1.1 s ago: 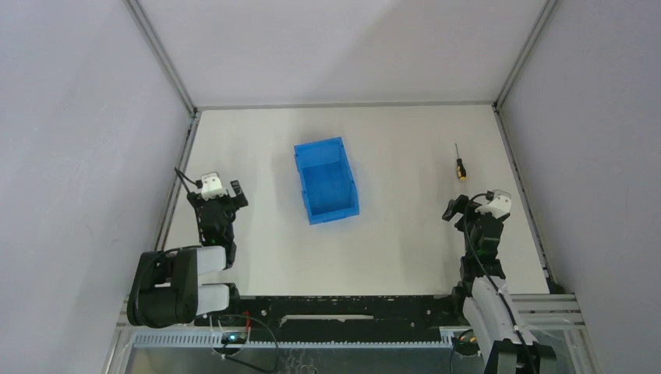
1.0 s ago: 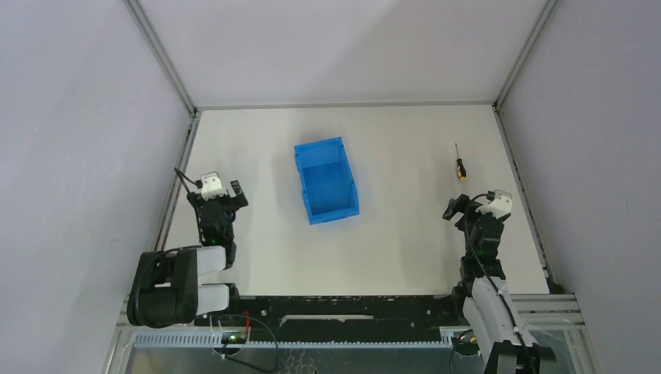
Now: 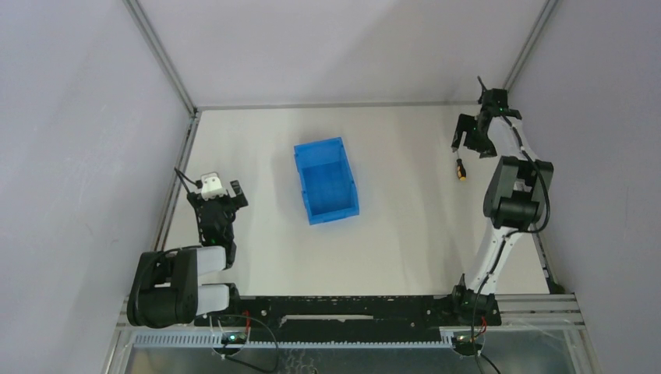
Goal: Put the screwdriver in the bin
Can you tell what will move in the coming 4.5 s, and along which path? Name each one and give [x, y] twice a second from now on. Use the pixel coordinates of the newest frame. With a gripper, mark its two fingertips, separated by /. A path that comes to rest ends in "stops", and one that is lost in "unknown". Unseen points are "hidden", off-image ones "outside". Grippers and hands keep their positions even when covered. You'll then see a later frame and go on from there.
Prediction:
black and yellow screwdriver: [461, 165] [463, 165] [464, 158] [410, 145] [328, 159] [331, 182] [326, 198] stops
right gripper: [453, 150]/[478, 155] [458, 168]/[468, 169] [459, 161]/[466, 163] [405, 145]/[413, 147] [326, 163]/[333, 163] [328, 183]/[336, 182] [318, 182]/[332, 187] [342, 159]/[362, 159] [423, 163]/[442, 168] [442, 165]/[461, 173]

